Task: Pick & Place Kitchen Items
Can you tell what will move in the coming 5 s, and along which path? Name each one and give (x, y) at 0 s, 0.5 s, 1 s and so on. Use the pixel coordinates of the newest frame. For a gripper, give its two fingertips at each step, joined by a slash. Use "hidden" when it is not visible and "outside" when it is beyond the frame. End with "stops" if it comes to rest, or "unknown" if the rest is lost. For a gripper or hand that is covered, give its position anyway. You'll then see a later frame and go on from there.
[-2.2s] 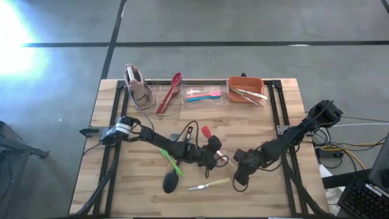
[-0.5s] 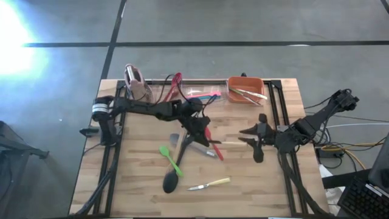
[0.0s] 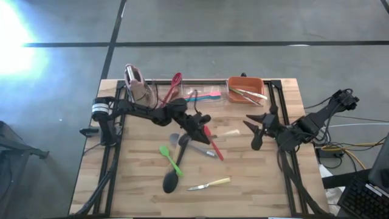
cream-handled knife: (222, 135) (215, 116) (213, 115) (212, 114) (212, 114) (211, 116) (211, 116) (210, 116) (210, 116) (210, 116) (226, 100)
robot's left gripper: (210, 144)/(210, 144) (212, 128)/(212, 128) (211, 127)/(211, 127) (211, 127)/(211, 127) (211, 127)/(211, 127) (210, 128)/(210, 128) (210, 128)/(210, 128) (209, 128)/(209, 128) (209, 127)/(209, 127) (209, 127)/(209, 127) (211, 128)/(206, 135)
robot's right gripper: (244, 120)/(246, 116) (233, 122)/(237, 117) (226, 123)/(230, 113) (217, 121)/(219, 110) (208, 118)/(210, 107) (198, 116)/(198, 114) (199, 114)/(200, 113) (201, 120)/(203, 111) (204, 113)/(207, 108) (205, 112)/(205, 111) (215, 104)/(216, 103)

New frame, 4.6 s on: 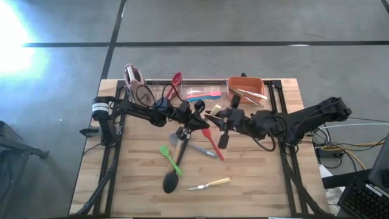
cream-handled knife: (210, 116) (229, 96) (241, 85) hidden hidden hidden (246, 88) (247, 91) (246, 96) stops
robot's left gripper: (209, 127)/(208, 128) (211, 128)/(205, 136) (207, 127)/(202, 136) (206, 126)/(201, 135) (205, 123)/(201, 132) stops
robot's right gripper: (206, 112)/(206, 111) (221, 99)/(221, 98) (241, 81)/(242, 80) (245, 74)/(246, 73) (242, 76)/(242, 76) (242, 81)/(243, 81) (249, 91)/(249, 91) (250, 92)/(250, 91) (245, 94)/(245, 93) (245, 96)/(246, 94) (244, 91)/(245, 90)

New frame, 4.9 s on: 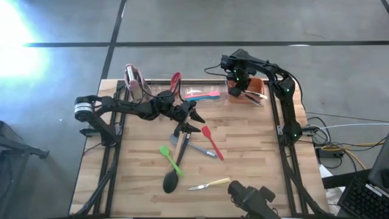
robot's left gripper: (205, 122)/(201, 131) (205, 122)/(201, 131) (203, 123)/(199, 132) (185, 130)/(182, 139) (169, 137)/(166, 147) (165, 141)/(166, 150) (167, 144)/(163, 153) (169, 150)/(165, 158) (171, 152)/(166, 160) (173, 153)/(169, 159) (170, 155)/(169, 156)
robot's right gripper: (244, 93)/(246, 91) (243, 82)/(244, 81) (236, 93)/(236, 93) (224, 121)/(224, 121) (222, 124)/(222, 124) stops

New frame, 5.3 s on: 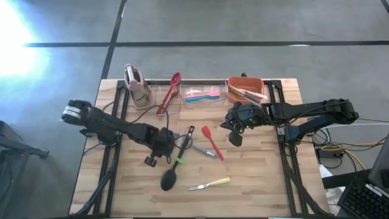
green silicone spoon: (170, 153) (173, 138) (171, 121) (178, 116) (183, 119) (183, 119) (183, 119) (193, 102) hidden hidden (210, 84)
robot's left gripper: (166, 153)/(165, 154) (177, 138)/(177, 139) (174, 119)/(174, 120) (185, 119)/(185, 120) (188, 120)/(188, 121) (188, 121)/(187, 122) (188, 121)/(187, 122) (188, 117)/(187, 125) (182, 112)/(181, 125) (181, 112)/(180, 124) (179, 110)/(179, 122)
robot's right gripper: (221, 126)/(221, 126) (220, 125)/(220, 125) (210, 115)/(210, 114) (201, 115)/(202, 111) (189, 120)/(190, 111) (180, 125)/(181, 117) (181, 119)/(181, 119) (190, 106)/(190, 106) (211, 80)/(211, 80) (207, 77)/(207, 77) (202, 82)/(202, 82)

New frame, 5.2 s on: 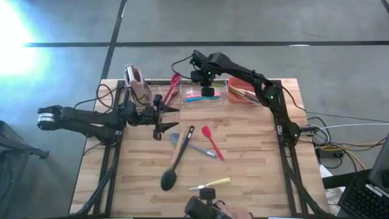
green silicone spoon: (210, 84) (209, 88) (207, 93) (207, 94) stops
robot's left gripper: (179, 110)/(179, 122) (179, 110)/(179, 122) (179, 110)/(179, 122) (179, 110)/(179, 122) (179, 110)/(179, 122) (179, 110)/(179, 122) (176, 111)/(175, 123) (172, 114)/(171, 125) (172, 120)/(171, 130) (174, 132)/(173, 142) (181, 142)/(182, 151)
robot's right gripper: (202, 85)/(202, 85) (202, 88)/(202, 88) (203, 93)/(203, 92) (203, 95)/(203, 95) (202, 97)/(203, 93) (200, 91)/(201, 86) (197, 116)/(196, 112) (193, 148)/(191, 143) (220, 146)/(220, 142) (237, 131)/(238, 128) (241, 127)/(242, 124)

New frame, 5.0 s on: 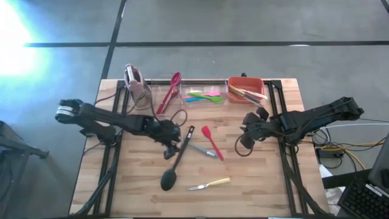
robot's left gripper: (181, 142)/(182, 151) (180, 150)/(182, 160) (172, 161)/(176, 169) (171, 164)/(175, 172) (172, 167)/(176, 174) (175, 170)/(178, 177) (177, 169)/(180, 177) (180, 164)/(186, 170) (178, 163)/(185, 168) (178, 167)/(184, 172) (175, 164)/(181, 169)

